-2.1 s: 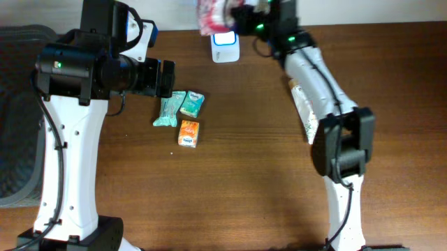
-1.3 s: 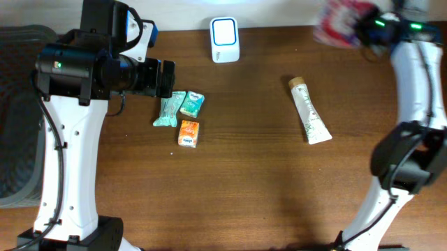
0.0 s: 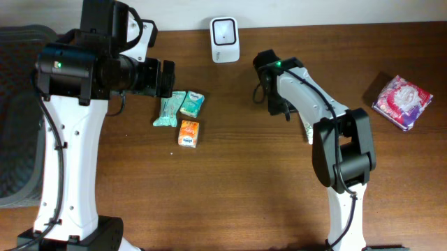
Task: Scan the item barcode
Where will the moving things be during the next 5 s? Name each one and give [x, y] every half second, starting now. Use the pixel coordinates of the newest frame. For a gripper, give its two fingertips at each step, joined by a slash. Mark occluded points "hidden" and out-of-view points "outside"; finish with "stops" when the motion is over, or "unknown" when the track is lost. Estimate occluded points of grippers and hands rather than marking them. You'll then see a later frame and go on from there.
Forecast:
white tube with gold cap: [309, 112] [305, 110] [271, 113] [261, 116] [258, 117] [267, 110] [306, 113] [306, 113] [258, 93] [244, 89] [275, 99]
robot's right gripper: [286, 110]/[306, 108] [303, 111]/[305, 111] [259, 109]/[259, 109] [261, 106]/[287, 105] [236, 117]/[253, 113] [263, 109]/[263, 109] [315, 104]/[328, 115] [302, 114]/[313, 118] [257, 96]/[257, 96] [238, 92]/[238, 92] [276, 106]/[277, 106]

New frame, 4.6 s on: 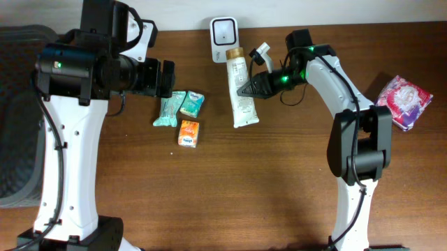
pink and purple packet: [402, 102] [402, 102] [402, 102] [402, 102] [402, 102] [406, 104] [421, 110] [425, 111] stops
white tube with gold cap: [242, 89] [283, 102] [274, 110] [266, 108] [246, 35] [295, 56] [389, 108] stops
small teal tissue pack: [192, 104] [192, 104] [192, 104] [192, 104] [192, 104] [192, 104] [192, 104] [192, 104] [198, 105] [203, 106] [211, 106]
robot's right gripper: [239, 93]/[239, 93] [291, 106]/[291, 106] [238, 112]/[254, 108] [265, 103]/[269, 103] [229, 23]/[230, 23] [323, 42]/[323, 42] [390, 100]/[405, 105] [244, 66]/[263, 66] [188, 97]/[202, 100] [241, 96]/[249, 98] [195, 103]/[212, 103]

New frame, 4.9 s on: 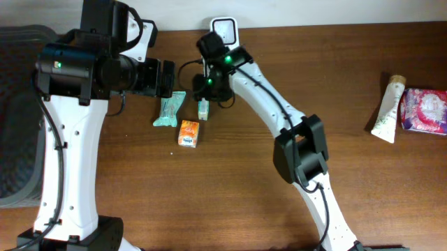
small teal tissue pack: [203, 106] [240, 107] [268, 105] [279, 99] [263, 84] [272, 101] [272, 100] [266, 84] hidden hidden hidden
robot's right gripper: [194, 97]/[210, 98] [236, 104]/[237, 104] [289, 101]/[304, 103] [282, 104]/[282, 104] [270, 85]/[270, 85] [282, 104]/[298, 107] [279, 110]/[279, 110] [261, 78]/[261, 78] [255, 81]/[255, 81] [242, 8]/[242, 8] [226, 22]/[226, 22]

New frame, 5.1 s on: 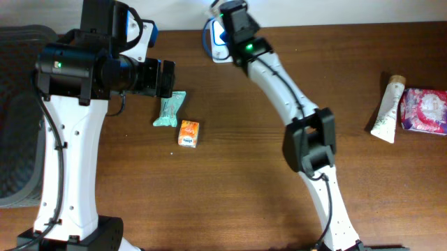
small teal tissue pack: hidden [386, 73] [381, 80] [376, 86] [372, 91] stops
small orange tissue pack: [189, 134] [189, 134] [189, 134] [189, 134] [192, 133] [237, 120] [250, 109] [254, 77] [255, 55] [250, 40] hidden
robot's right gripper: [239, 21]/[239, 21] [389, 69]/[390, 69] [355, 74]/[378, 86] [192, 96]/[210, 100] [188, 129]/[203, 133] [222, 129]/[222, 129] [250, 108]/[266, 114] [252, 90]/[252, 90] [257, 59]/[257, 59] [252, 56]/[252, 56] [230, 23]/[230, 23]

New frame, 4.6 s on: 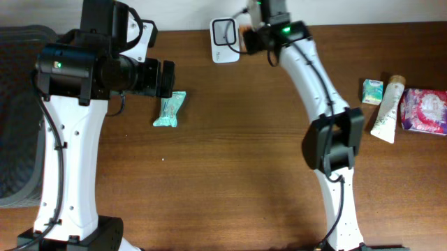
small orange tissue pack: [249, 37] hidden hidden [383, 84] stops
mint green wipes packet: [169, 109] [169, 109] [169, 109] [169, 109] [169, 109] [169, 109] [198, 120] [258, 145] [267, 147] stops
robot's left gripper: [132, 75]/[174, 79] [132, 75]/[174, 79] [132, 75]/[174, 79] [132, 75]/[174, 79] [150, 72]/[187, 75] [161, 108]/[188, 112] [160, 117]/[167, 118] [254, 108]/[261, 107] [241, 117]/[262, 130] [249, 109]/[272, 142] [221, 120]/[239, 141]
robot's right gripper: [250, 35]/[250, 35] [237, 20]/[237, 20] [391, 72]/[396, 74] [348, 43]/[373, 61] stops

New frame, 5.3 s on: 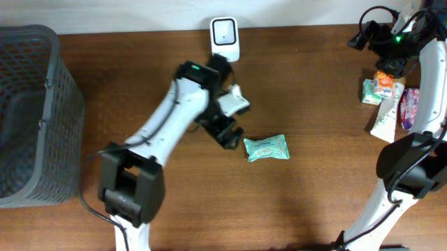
mint green wipes packet: [267, 148] [267, 148] hidden [249, 128] [240, 125] [236, 123] [236, 123] [240, 112] [248, 108] [255, 110] [259, 112]
robot's left gripper: [214, 128]/[237, 147] [261, 137]/[273, 167] [255, 141]/[257, 144] [243, 122]/[245, 121] [217, 123]/[239, 115] [129, 78]/[165, 78] [128, 92]/[162, 88] stops
robot's right gripper: [347, 43]/[372, 61] [347, 43]/[372, 61] [347, 43]/[372, 61] [347, 43]/[372, 61] [347, 43]/[372, 61] [346, 42]/[370, 61] [237, 111]/[263, 118] [235, 115]/[246, 113] [258, 110]/[277, 112] [257, 118]/[262, 117] [249, 111]/[263, 109]

